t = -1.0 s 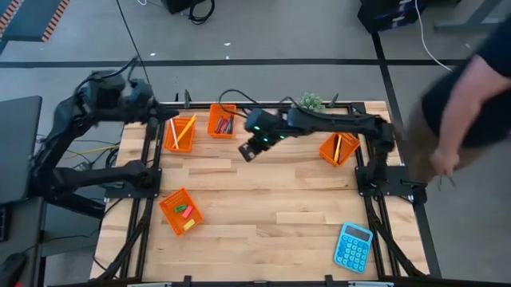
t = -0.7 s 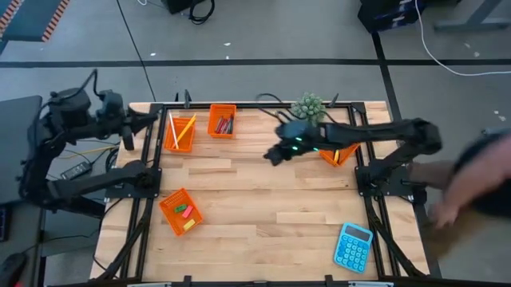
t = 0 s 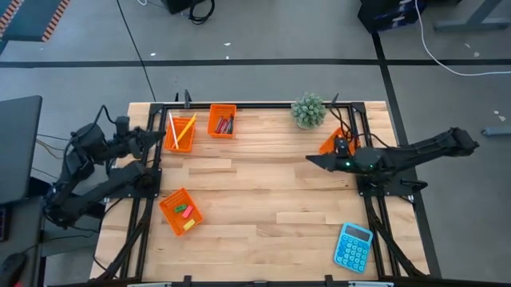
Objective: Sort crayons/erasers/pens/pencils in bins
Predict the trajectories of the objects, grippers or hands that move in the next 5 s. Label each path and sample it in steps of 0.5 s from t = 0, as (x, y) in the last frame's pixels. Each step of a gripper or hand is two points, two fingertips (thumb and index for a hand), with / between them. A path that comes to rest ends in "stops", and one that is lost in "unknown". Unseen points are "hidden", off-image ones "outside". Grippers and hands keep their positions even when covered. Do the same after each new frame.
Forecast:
robot's left gripper: (167, 131)/(168, 131) (167, 141)/(167, 141) (178, 144)/(178, 144) (191, 144)/(191, 144) (194, 142)/(194, 142) (195, 140)/(195, 140) (197, 144)/(197, 144) (200, 155)/(201, 156) stops
robot's right gripper: (305, 156)/(305, 156) (312, 160)/(312, 160) (317, 158)/(317, 158) (317, 161)/(317, 161) (313, 170)/(313, 170) (307, 165)/(307, 165) (308, 162)/(308, 162) (307, 168)/(307, 167) stops

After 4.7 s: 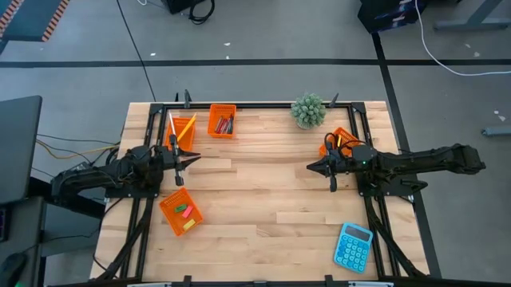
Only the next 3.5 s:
hand on the left: outside outside outside outside (10, 254)/(30, 248) (9, 260)/(26, 253) (6, 266)/(23, 258) (3, 269)/(22, 261)

